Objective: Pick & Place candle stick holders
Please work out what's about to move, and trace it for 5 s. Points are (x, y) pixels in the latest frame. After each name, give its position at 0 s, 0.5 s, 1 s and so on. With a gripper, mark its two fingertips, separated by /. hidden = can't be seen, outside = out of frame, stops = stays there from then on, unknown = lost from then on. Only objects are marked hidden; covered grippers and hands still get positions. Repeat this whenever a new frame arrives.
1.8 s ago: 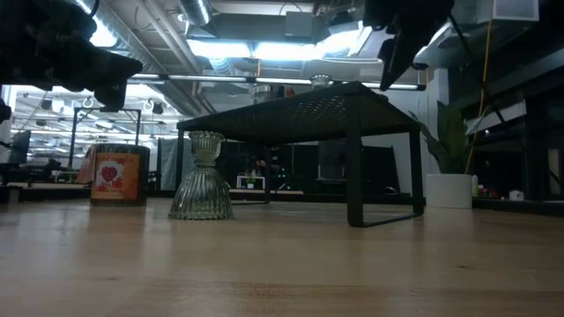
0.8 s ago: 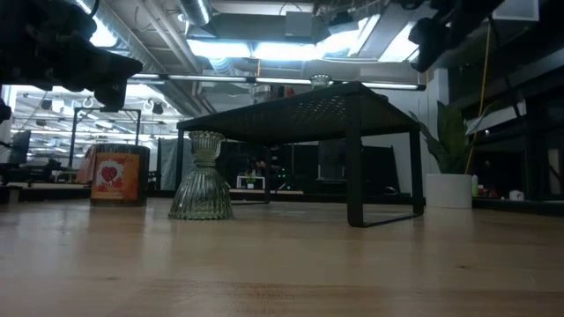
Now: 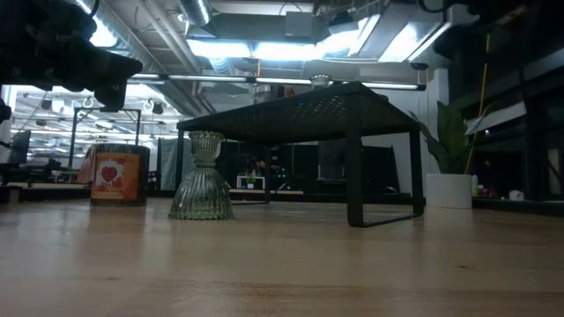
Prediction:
robot's right gripper: (529, 54)/(468, 83) outside/(485, 92) outside/(500, 61) outside/(506, 58) outside/(523, 102) outside/(558, 183) outside outside outside outside outside

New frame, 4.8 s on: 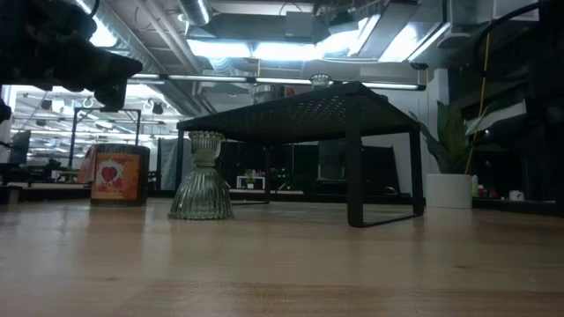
small blue candle jar: hidden hidden (547, 109) (478, 98) (409, 86) (352, 80) (345, 89) (345, 92) stops
robot's right gripper: outside outside outside/(550, 97) outside/(456, 9) outside/(369, 15) (370, 79)/(333, 82) (361, 85)/(329, 89) (359, 86)/(330, 90) (361, 86)/(328, 91) (358, 68)/(326, 75) (349, 24)/(313, 37)

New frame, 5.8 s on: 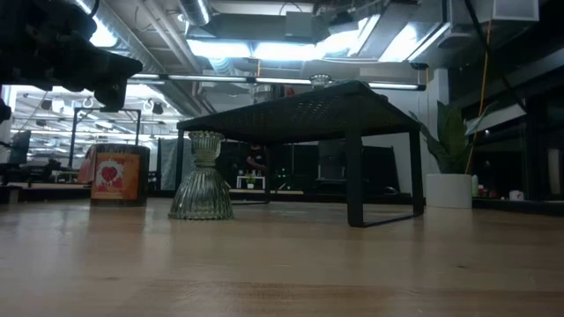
robot's right gripper: outside (359, 13)/(351, 23) (398, 38)/(393, 43) (422, 38)/(418, 41) (438, 55)/(436, 57) (442, 34)/(440, 36) (445, 37)/(444, 38) (455, 52)/(453, 53) (463, 52)/(461, 53) stops

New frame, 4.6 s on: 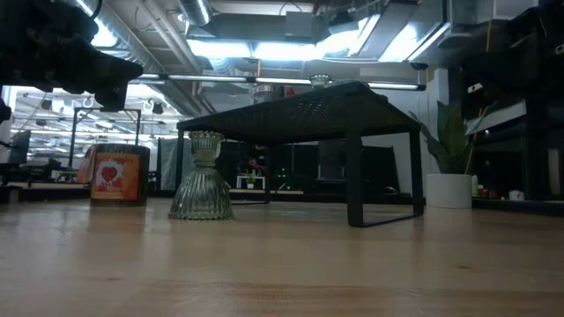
robot's left gripper: (140, 71)/(140, 71) (140, 71)/(140, 71) (140, 71)/(140, 71) (140, 71)/(140, 71) (140, 71)/(140, 71) (140, 71)/(140, 71) (140, 71)/(140, 71) (142, 72)/(142, 72) (139, 34)/(139, 34) outside outside

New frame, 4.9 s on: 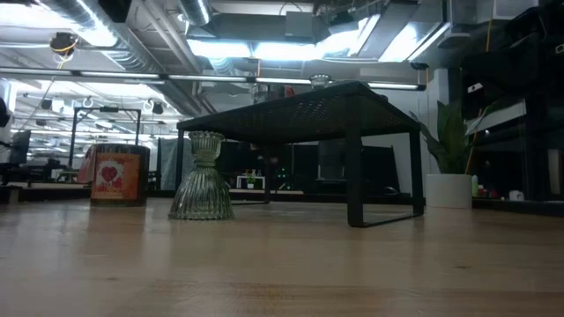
robot's left gripper: outside outside (162, 33)/(162, 33) (150, 66)/(149, 61) (133, 99)/(135, 89) (134, 105)/(136, 95) (135, 109)/(135, 98) (133, 120)/(135, 111) (127, 137)/(127, 132) (126, 146)/(124, 142) (119, 153)/(115, 149)

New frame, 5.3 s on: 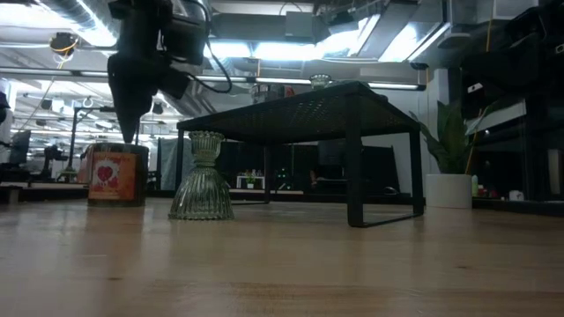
candle jar with orange label: (117, 175) (117, 175) (117, 175) (117, 175) (117, 175) (117, 175) (117, 175) (114, 169) (112, 151) (115, 123) (128, 103)
robot's left gripper: (130, 144)/(127, 137) (128, 147)/(126, 139) (132, 151)/(128, 143) (119, 158)/(112, 151) (127, 160)/(122, 153) (128, 160)/(123, 154) (128, 159)/(123, 154) (119, 158)/(113, 151) (123, 139)/(118, 130) (121, 110)/(116, 97) (135, 96)/(132, 82)

